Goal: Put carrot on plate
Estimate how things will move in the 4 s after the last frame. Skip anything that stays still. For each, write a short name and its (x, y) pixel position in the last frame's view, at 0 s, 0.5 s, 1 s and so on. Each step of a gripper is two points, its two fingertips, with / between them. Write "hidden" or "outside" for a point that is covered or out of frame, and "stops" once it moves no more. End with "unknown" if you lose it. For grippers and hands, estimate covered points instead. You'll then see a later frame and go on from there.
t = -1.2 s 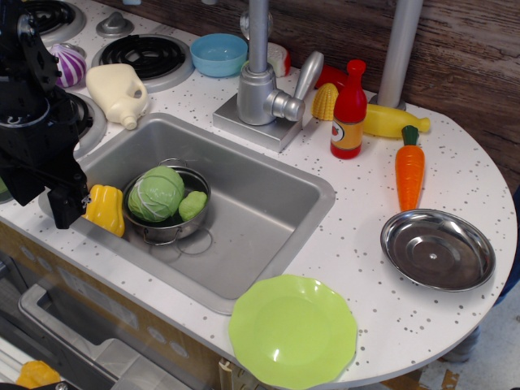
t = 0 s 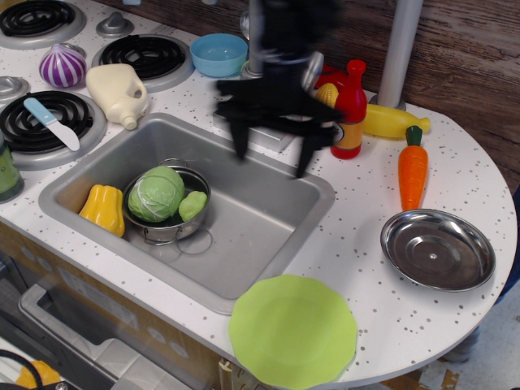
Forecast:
orange toy carrot: (412, 169) (412, 169) (412, 169) (408, 171) (403, 173) (379, 159) (343, 136) (274, 221) (260, 279)
black robot gripper: (241, 159)/(299, 176) (364, 151)/(419, 167) (383, 167)/(436, 183) (386, 180)/(431, 193) (381, 183)/(415, 195) (358, 166)/(388, 183) (322, 138)/(349, 161) (254, 220)/(288, 244) (238, 276)/(277, 300)

